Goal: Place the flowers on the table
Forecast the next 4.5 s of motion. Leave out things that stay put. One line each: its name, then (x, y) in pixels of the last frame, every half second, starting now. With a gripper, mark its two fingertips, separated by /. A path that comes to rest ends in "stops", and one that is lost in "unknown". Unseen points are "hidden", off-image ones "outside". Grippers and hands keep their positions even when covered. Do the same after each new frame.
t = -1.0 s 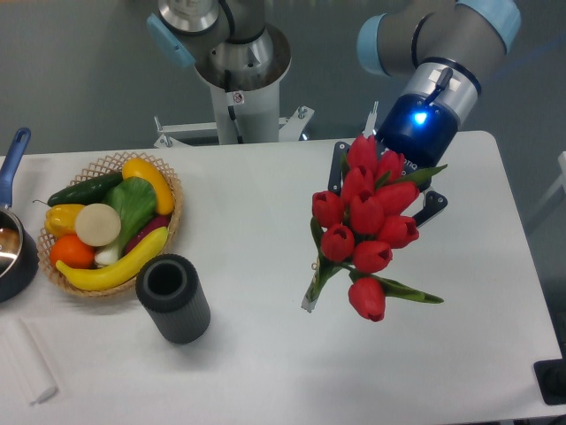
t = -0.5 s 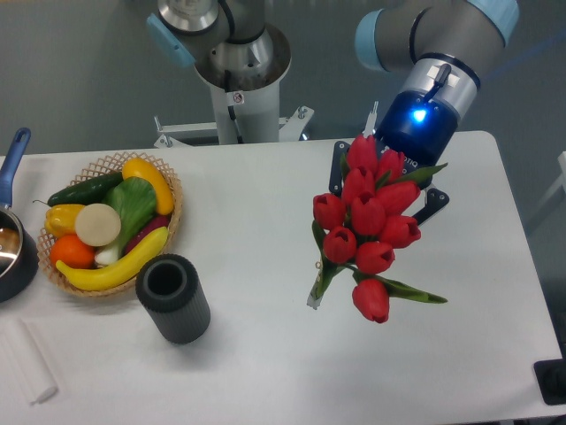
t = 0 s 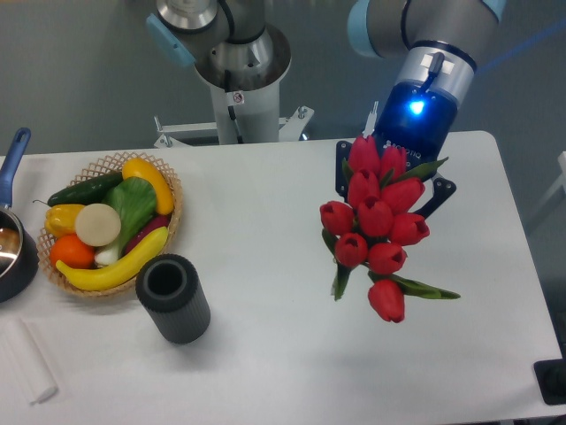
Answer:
red tulip bouquet: (379, 228) (359, 259) (329, 288) (317, 295) (312, 290) (307, 281) (306, 284) stops
gripper: (378, 250)/(344, 235) (374, 268)/(341, 258) (356, 288)/(328, 279) (341, 298)/(319, 287) (336, 283)/(317, 270) (324, 282)/(307, 267) (322, 286)/(304, 270) (332, 291)/(297, 261) (354, 277)/(313, 249) (385, 236)/(342, 201)

